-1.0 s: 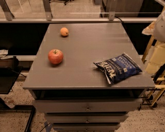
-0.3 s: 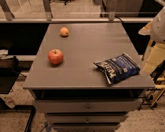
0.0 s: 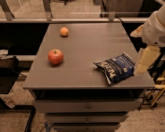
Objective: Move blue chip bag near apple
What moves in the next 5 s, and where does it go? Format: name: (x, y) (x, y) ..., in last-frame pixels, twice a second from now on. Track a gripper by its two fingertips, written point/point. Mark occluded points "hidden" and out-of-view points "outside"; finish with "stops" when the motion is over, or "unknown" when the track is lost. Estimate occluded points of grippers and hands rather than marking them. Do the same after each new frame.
blue chip bag: (119, 68) (119, 68) (119, 68) (119, 69) (117, 70) (117, 69) (119, 67) (121, 62) (122, 55) (114, 52) (104, 47)
robot gripper: (137, 75)/(131, 35) (128, 77)/(120, 41) (123, 80)/(114, 47) (115, 77)/(111, 59) (109, 74)/(108, 67) (108, 72)/(107, 68) (110, 68)/(109, 64) (113, 61)/(112, 58) (117, 51)/(116, 47) (111, 48)/(109, 45) (102, 42)/(100, 39)

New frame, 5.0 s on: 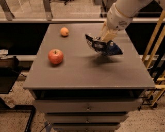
blue chip bag: (104, 47) (97, 47) (90, 47) (84, 46) (81, 48) (79, 51) (79, 54) (78, 58) stops
red apple: (56, 57) (56, 57) (56, 57) (56, 57) (56, 57) (55, 57) (53, 57) (52, 57) (50, 58) stops
robot gripper: (102, 42)/(100, 39) (95, 42)/(93, 39) (88, 42)/(86, 38) (82, 41)/(81, 38) (79, 42)/(78, 39) (78, 44)/(76, 40) (78, 47)/(75, 39) (78, 49)/(74, 38) (82, 55)/(72, 30) (84, 56)/(73, 29) (94, 59)/(83, 31)

